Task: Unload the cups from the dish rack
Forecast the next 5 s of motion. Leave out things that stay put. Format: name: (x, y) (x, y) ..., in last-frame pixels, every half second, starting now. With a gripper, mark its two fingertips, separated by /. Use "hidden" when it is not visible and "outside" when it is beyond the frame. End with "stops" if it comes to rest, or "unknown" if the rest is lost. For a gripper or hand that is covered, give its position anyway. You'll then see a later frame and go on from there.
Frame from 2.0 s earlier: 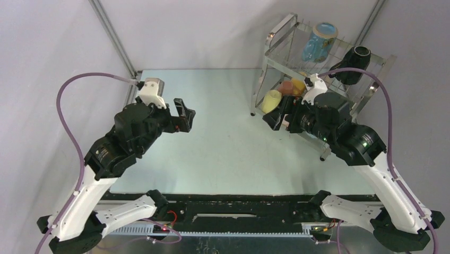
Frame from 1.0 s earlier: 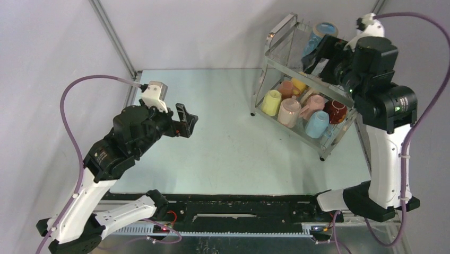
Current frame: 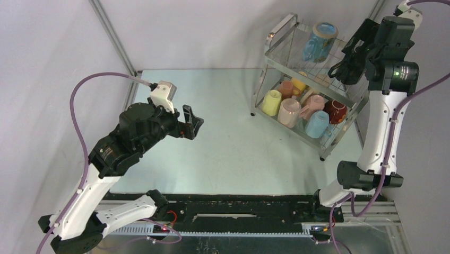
black mug: (352, 66) (351, 66) (350, 66) (349, 66) (347, 65) (347, 65) (348, 65) (350, 63) (350, 61) (331, 66) (290, 83)
robot's left gripper: (180, 113)/(202, 119) (183, 113)/(205, 120) (177, 112)/(200, 117) (177, 113)/(199, 118) (180, 114)/(202, 119) (183, 115)/(204, 121) (186, 116)/(207, 122) (191, 116)/(211, 122) (196, 115)/(216, 121) (199, 111)/(217, 114) (213, 99)/(224, 97)
robot's right gripper: (354, 46)/(378, 59) (348, 47)/(371, 59) (343, 56)/(366, 67) (342, 59)/(364, 68) (338, 59)/(361, 66) (340, 53)/(365, 60) (343, 52)/(365, 59) (350, 47)/(373, 55) (353, 43)/(376, 53) (339, 42)/(361, 52) (275, 69)/(290, 75)

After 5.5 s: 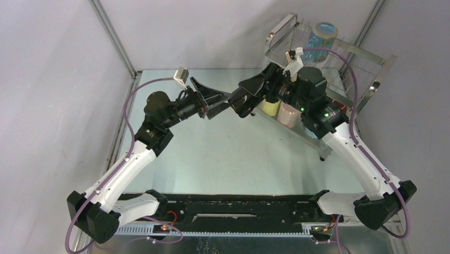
black mug: (247, 101) (238, 99) (233, 98) (229, 105) (202, 111) (166, 109) (158, 104) stops
robot's left gripper: (229, 103)/(231, 94) (232, 94)/(228, 87) (228, 88)/(228, 88) (228, 97)/(228, 97) (201, 111)/(201, 111) (170, 105)/(170, 105) (165, 98)/(165, 98) (165, 100)/(165, 100) (162, 100)/(167, 98) (153, 91)/(171, 84) (167, 86)/(187, 81)
robot's right gripper: (241, 83)/(253, 88) (234, 81)/(244, 85) (230, 80)/(238, 84) (237, 88)/(248, 93) (253, 104)/(266, 106) (254, 120)/(269, 119) (256, 125)/(272, 123) (260, 128)/(276, 125) (261, 130)/(277, 126) (263, 128)/(280, 124) (269, 103)/(289, 101)

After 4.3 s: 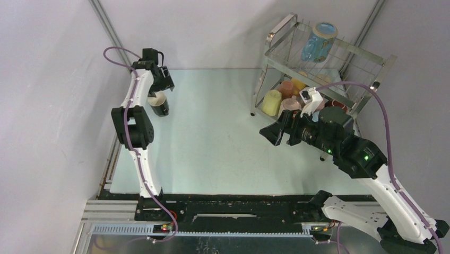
robot's left gripper: (156, 96)/(171, 90) (158, 79)/(177, 72) (182, 103)/(203, 102) (186, 106)/(207, 107) (186, 110)/(207, 111) (185, 111)/(206, 113) (186, 112)/(206, 114) stops
robot's right gripper: (261, 130)/(278, 126) (266, 116)/(284, 113) (285, 69)/(308, 71) (308, 32)/(332, 39) (295, 37)/(316, 45) (295, 40)/(310, 46) (300, 43)/(313, 48) (307, 46)/(319, 51) (318, 50)/(327, 54) (317, 52)/(324, 55) (318, 53)/(322, 54)

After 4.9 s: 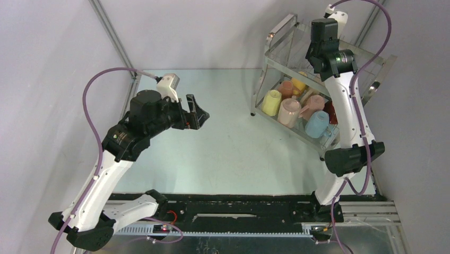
blue butterfly mug: hidden hidden hidden (301, 33) (264, 68) (242, 82) (235, 84) (228, 84) (229, 87) (226, 95) (212, 110)
robot's left gripper: (188, 113)/(208, 114) (192, 110)/(211, 110) (196, 106)/(214, 106) (205, 97)/(217, 95) (216, 91)/(220, 85) (220, 97)/(220, 87) (220, 89)/(214, 80) (220, 82)/(212, 76) (216, 80)/(216, 80) (222, 89)/(221, 89) (214, 107)/(214, 107)
robot's right gripper: (318, 53)/(322, 54) (315, 47)/(320, 48) (326, 32)/(331, 33) (301, 49)/(306, 50) (261, 84)/(265, 84) (244, 92)/(247, 92) (238, 95)/(240, 95) (231, 95)/(233, 96) (228, 95)/(230, 95) (234, 102)/(245, 102) (258, 113)/(271, 109)

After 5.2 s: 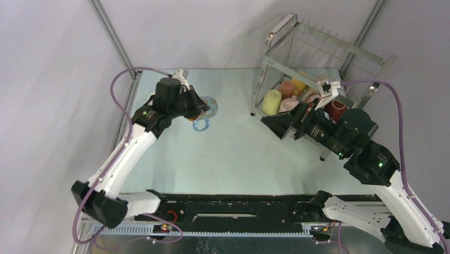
blue butterfly mug: (203, 111) (188, 102) (182, 99) (181, 99) (179, 100) (179, 100) (179, 100) hidden hidden hidden (179, 100)
robot's left gripper: (209, 107)/(209, 107) (193, 97)/(193, 97) (190, 94)/(190, 94) (188, 100)/(188, 100) (185, 100)/(188, 100) (181, 93)/(190, 92) (175, 77)/(195, 75) (185, 89)/(206, 89) (190, 106)/(211, 109) (196, 116)/(216, 119) (197, 119)/(215, 121)
robot's right gripper: (262, 117)/(276, 113) (262, 126)/(278, 122) (266, 130)/(283, 125) (267, 131)/(284, 127) (268, 131)/(285, 127) (267, 131)/(284, 127) (270, 127)/(288, 123) (280, 103)/(300, 102) (283, 94)/(304, 95) (268, 124)/(291, 123) (275, 133)/(296, 136)

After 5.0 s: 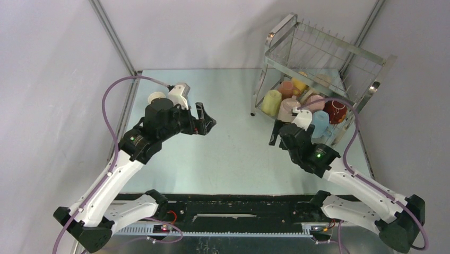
robot's right gripper: (275, 133)/(296, 136) (280, 118)/(299, 123) (283, 111)/(302, 116) (281, 110)/(300, 113) (282, 109)/(299, 111) (284, 111)/(301, 114) (284, 111)/(301, 114) (282, 107)/(301, 110) (283, 106)/(301, 109) (286, 108)/(304, 111) (288, 106)/(307, 110)

